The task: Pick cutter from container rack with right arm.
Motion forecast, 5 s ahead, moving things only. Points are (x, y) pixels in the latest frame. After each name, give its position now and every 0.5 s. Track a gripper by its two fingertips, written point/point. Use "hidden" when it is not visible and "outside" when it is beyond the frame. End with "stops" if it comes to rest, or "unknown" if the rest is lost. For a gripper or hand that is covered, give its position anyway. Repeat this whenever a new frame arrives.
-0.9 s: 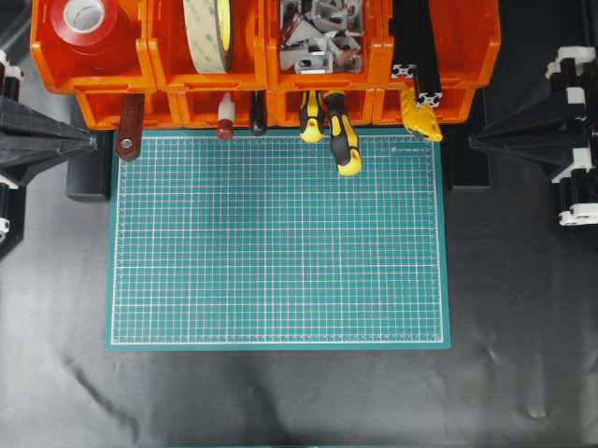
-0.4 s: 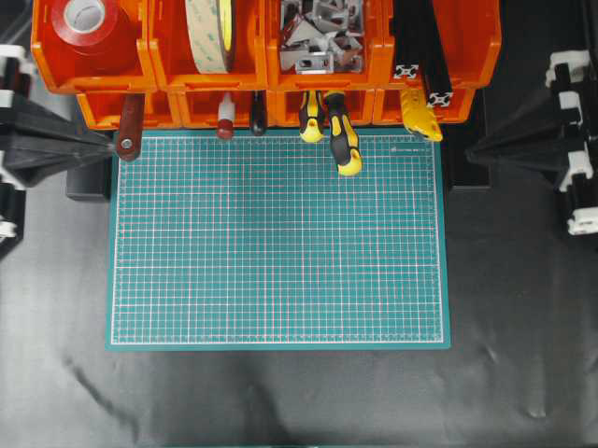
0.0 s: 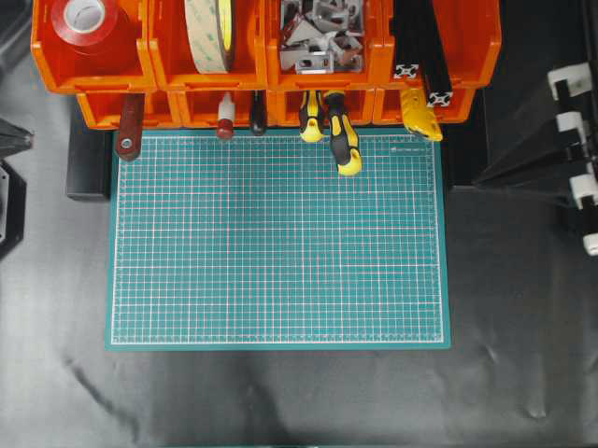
yellow utility cutter: (414, 99) (414, 99) (414, 99) (414, 99) (414, 99) (414, 99) (413, 99) (411, 101) (407, 126) (397, 209) (370, 306)
robot's right gripper: (463, 184)/(461, 173) (425, 190)/(423, 180) (420, 171)/(419, 161) (419, 190)/(415, 135) (403, 180)/(407, 128) (404, 150)/(410, 100) (399, 145)/(404, 100) (397, 142)/(399, 119) (395, 165)/(399, 142) (415, 252)/(420, 228) (372, 359)/(368, 343)

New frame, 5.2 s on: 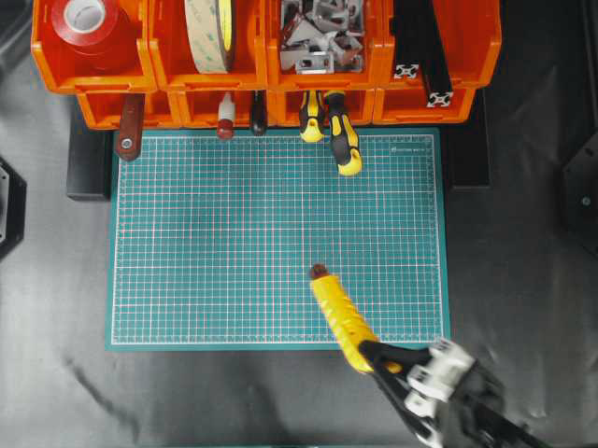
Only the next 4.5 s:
yellow utility cutter: (344, 320) (296, 276) (275, 254) (269, 249) (273, 250) (281, 251) stops
robot's right gripper: (354, 361)/(347, 346) (309, 305)/(296, 290) (279, 271)/(266, 256) (281, 281)/(267, 266) (293, 293)/(269, 264) (307, 314)/(278, 270) (324, 303)/(311, 240) (368, 280)/(369, 209) (379, 273)/(382, 202) (389, 263)/(395, 193)

